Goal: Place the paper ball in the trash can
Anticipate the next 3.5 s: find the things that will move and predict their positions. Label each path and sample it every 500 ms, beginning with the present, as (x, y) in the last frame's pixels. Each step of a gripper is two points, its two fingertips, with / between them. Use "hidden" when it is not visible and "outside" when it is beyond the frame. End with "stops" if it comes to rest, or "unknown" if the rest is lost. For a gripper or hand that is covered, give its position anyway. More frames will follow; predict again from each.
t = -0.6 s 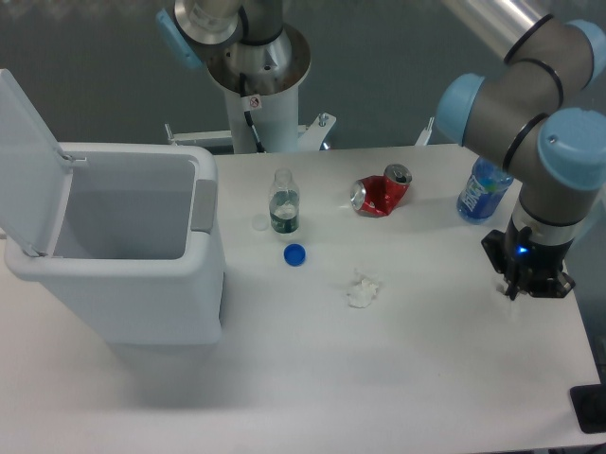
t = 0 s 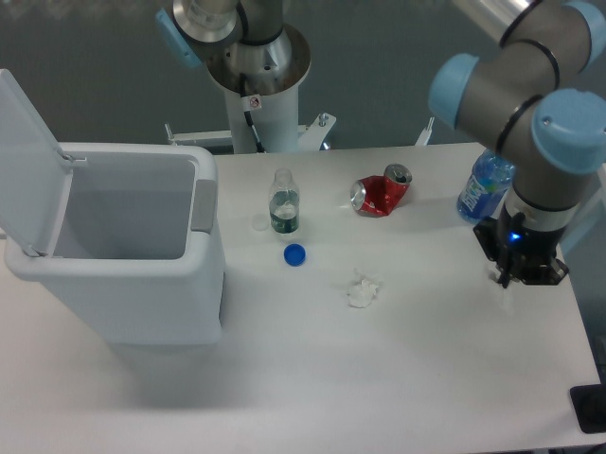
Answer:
white crumpled paper ball: (502, 288) (410, 260) (318, 232) (197, 224) (141, 228) hidden hidden hidden
gripper: (509, 283)/(509, 283) (432, 261)/(432, 261) (321, 219)/(321, 219) (207, 213)/(207, 213) (163, 213)/(139, 195) (167, 194)/(120, 157) (314, 218)/(250, 193) (431, 251)/(368, 227)

